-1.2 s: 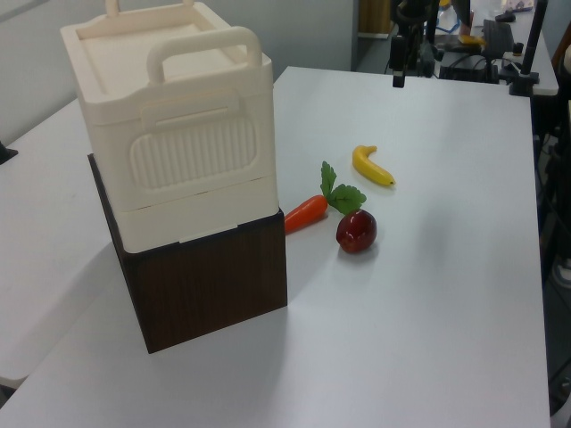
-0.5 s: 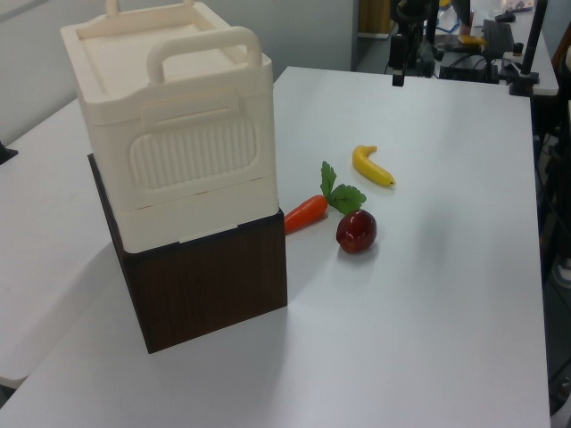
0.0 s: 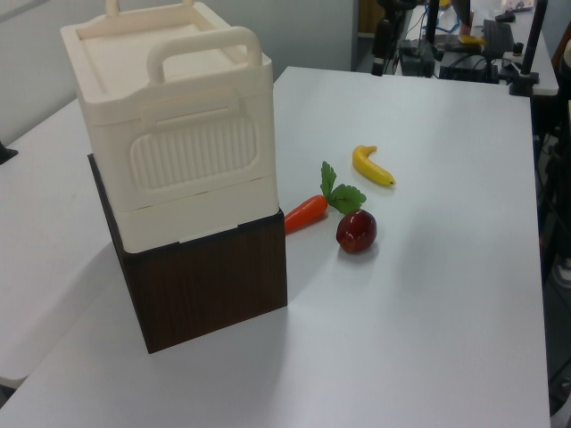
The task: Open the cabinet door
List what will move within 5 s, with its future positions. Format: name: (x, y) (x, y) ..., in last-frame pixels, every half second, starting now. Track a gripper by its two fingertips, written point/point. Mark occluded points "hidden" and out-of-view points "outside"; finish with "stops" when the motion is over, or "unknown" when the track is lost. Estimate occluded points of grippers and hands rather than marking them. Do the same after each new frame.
cream cabinet door: hidden hidden hidden hidden hidden hidden hidden hidden (243, 105) (250, 103) (256, 101)
gripper: (389, 61)/(378, 76) (348, 66)/(345, 83) (319, 82)/(332, 101) (295, 91)/(313, 113) (274, 108)/(288, 127) (266, 119)/(273, 129) (267, 122)/(272, 129) (270, 125)/(273, 128) (277, 124)/(280, 127) (293, 120)/(296, 124) (325, 98)/(340, 111)

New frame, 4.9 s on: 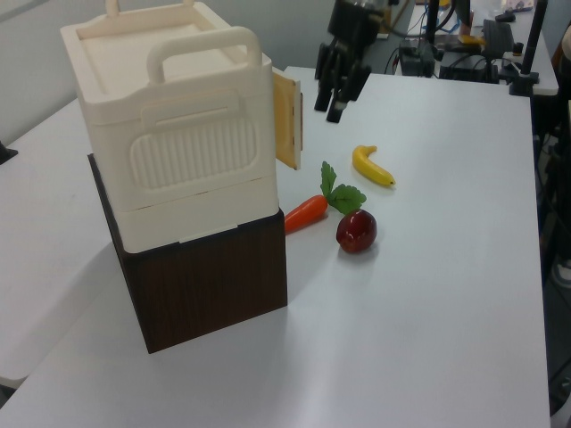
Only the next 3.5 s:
cream cabinet door: (255, 102) (260, 100) (262, 99) (264, 98) (276, 91) (280, 75) (268, 64) (263, 61)
gripper: (320, 114)/(330, 124) (327, 61)/(346, 78) (304, 53)/(324, 71) (292, 75)/(311, 94) (302, 75)/(316, 91) (321, 47)/(327, 63) (341, 35)/(342, 50) (374, 55)/(367, 71)

